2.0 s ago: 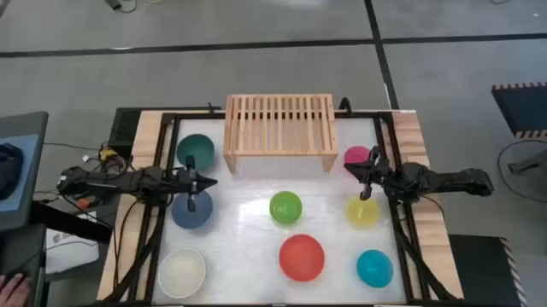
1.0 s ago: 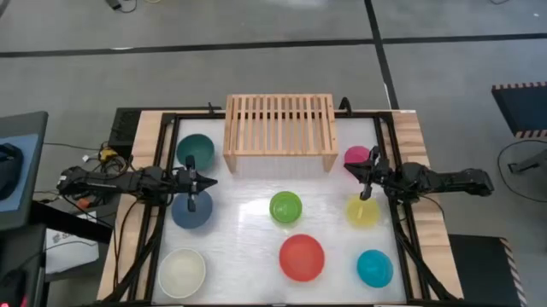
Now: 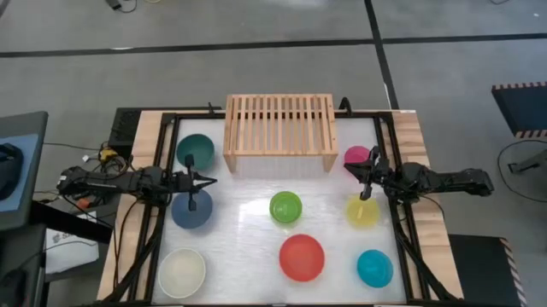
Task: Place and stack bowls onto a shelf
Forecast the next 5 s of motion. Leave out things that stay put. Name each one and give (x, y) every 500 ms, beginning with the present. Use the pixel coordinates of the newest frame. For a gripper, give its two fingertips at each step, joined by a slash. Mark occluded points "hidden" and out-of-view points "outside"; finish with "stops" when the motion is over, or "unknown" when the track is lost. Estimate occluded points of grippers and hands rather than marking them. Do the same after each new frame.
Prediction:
light green bowl: (285, 207) (285, 207) (285, 207) (285, 207) (285, 207) (285, 207) (285, 207) (285, 207) (282, 208) (275, 208) (264, 182)
robot's left gripper: (218, 181)/(218, 181) (217, 191)/(217, 191) (217, 194)/(217, 194) (221, 177)/(222, 181) (226, 172)/(227, 175) (228, 162)/(230, 165) (267, 191)/(268, 196) (278, 191)/(280, 199) (274, 191)/(277, 198) (274, 199)/(274, 199) (266, 157)/(266, 157)
robot's right gripper: (344, 166)/(344, 164) (344, 165)/(345, 163) (351, 146)/(352, 145) (342, 154)/(347, 152) (346, 149)/(352, 145) (342, 150)/(347, 145) (339, 162)/(344, 157) (340, 166)/(344, 161) stops

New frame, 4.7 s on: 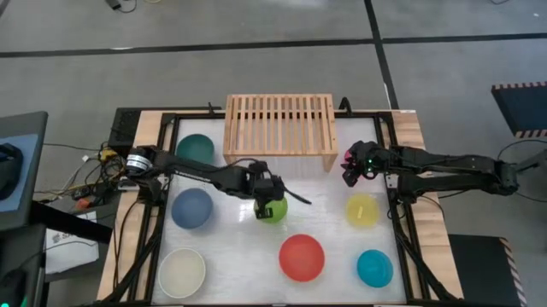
light green bowl: (271, 208) (260, 165) (248, 123) stops
pink bowl: (359, 160) (359, 160) (359, 160) (359, 160) (359, 160) (359, 159) (350, 169) (349, 167) (349, 164) (350, 152) (348, 132)
robot's left gripper: (271, 189)/(271, 189) (253, 125)/(253, 125) (237, 103)/(237, 103) (234, 108)/(238, 112) (239, 95)/(244, 102) (247, 133)/(250, 141) (234, 135)/(238, 143) (234, 136)/(238, 144) (234, 136)/(239, 144) (235, 135)/(239, 144) (257, 137)/(260, 145)
robot's right gripper: (341, 166)/(346, 160) (342, 165)/(347, 160) (343, 165)/(348, 160) (346, 162)/(351, 157) (358, 152)/(364, 150) (366, 149)/(374, 147) (365, 153)/(372, 151) (357, 153)/(365, 151) (354, 163)/(360, 160) (366, 145)/(366, 145) (360, 121)/(361, 121)

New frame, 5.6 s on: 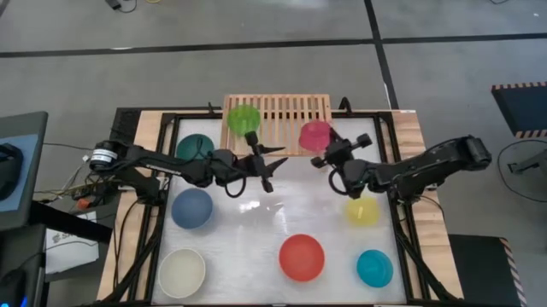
pink bowl: (315, 136) (294, 146) (290, 147) (281, 136) (262, 114) (242, 107) (243, 114) (244, 121) stops
robot's left gripper: (285, 148)/(288, 156) (285, 142)/(288, 150) (280, 138)/(280, 139) (273, 118)/(273, 118) (254, 92)/(255, 92) (236, 95)/(236, 95) (238, 106)/(238, 106) (236, 107)/(239, 110) (240, 101)/(244, 108) (264, 152)/(266, 161) (263, 151)/(265, 160)
robot's right gripper: (331, 129)/(331, 128) (305, 138)/(306, 138) (302, 141)/(304, 140) (303, 139)/(315, 129) (331, 139)/(343, 129) (328, 177)/(332, 164) (329, 179)/(332, 167) (326, 177)/(329, 165) (339, 197)/(344, 186) (356, 201)/(364, 191) (363, 196)/(372, 188)

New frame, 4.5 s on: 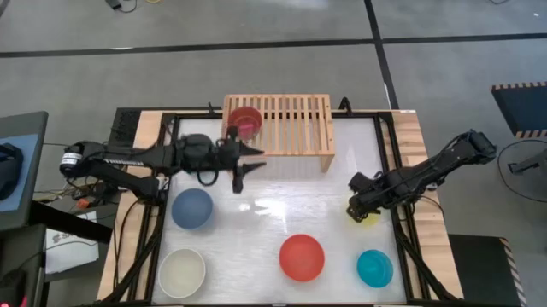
yellow bowl: (362, 211) (362, 211) (361, 212) (336, 199) (311, 182) (302, 146) (289, 145) (280, 147) (272, 142) (255, 122) (243, 116)
robot's left gripper: (264, 152)/(266, 161) (263, 151)/(265, 160) (261, 151)/(264, 160) (263, 154)/(266, 163) (270, 157)/(272, 166) (277, 150)/(280, 159) (272, 141)/(276, 150) (267, 138)/(268, 139) (265, 126)/(265, 126) (242, 104)/(242, 104) (234, 104)/(234, 104)
robot's right gripper: (356, 201)/(364, 191) (363, 196)/(372, 188) (361, 199)/(364, 196) (344, 193)/(344, 192) (320, 169)/(321, 168) (316, 136)/(317, 136) (302, 135)/(303, 134) (294, 146)/(295, 145) (295, 147)/(307, 136) (320, 147)/(330, 137) (322, 161)/(330, 150)

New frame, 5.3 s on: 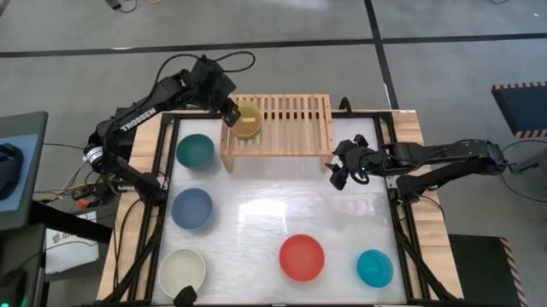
turquoise bowl: (374, 268) (374, 268) (374, 268) (374, 268) (374, 268) (373, 266) (356, 243) (325, 204) (306, 143) (303, 128) (302, 126)
robot's left gripper: (238, 107)/(238, 107) (229, 100)/(233, 104) (243, 102)/(246, 108) (268, 152)/(269, 158) (266, 164)/(267, 171) (265, 163)/(267, 169) (264, 161)/(266, 168) (263, 159)/(265, 165) (260, 158)/(262, 164) (259, 159)/(261, 165) (255, 158)/(257, 164)
robot's right gripper: (325, 164)/(333, 154) (328, 166)/(335, 156) (337, 188)/(343, 177) (363, 231)/(366, 219) (374, 249)/(376, 236) (368, 251)/(368, 246) (355, 228)/(355, 228) (326, 194)/(326, 194) (312, 125)/(312, 125) (312, 116)/(313, 115) (314, 110)/(321, 105)

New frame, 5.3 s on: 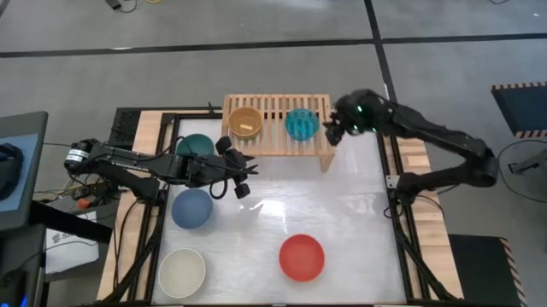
robot's left gripper: (255, 158)/(257, 164) (261, 164)/(263, 170) (262, 164)/(264, 170) (260, 161)/(262, 167) (257, 162)/(259, 168) (229, 176)/(231, 181) (243, 189)/(244, 195) (245, 187)/(246, 193) (245, 181)/(247, 187) (247, 176)/(249, 182) (247, 175)/(249, 180)
robot's right gripper: (322, 124)/(329, 118) (328, 163)/(333, 155) (324, 189)/(327, 181) (310, 210)/(314, 201) (305, 227)/(307, 218) (310, 217)/(313, 207) (305, 233)/(307, 224) (306, 235)/(308, 227) (303, 197)/(306, 190) (319, 116)/(325, 113) (311, 121)/(315, 118)

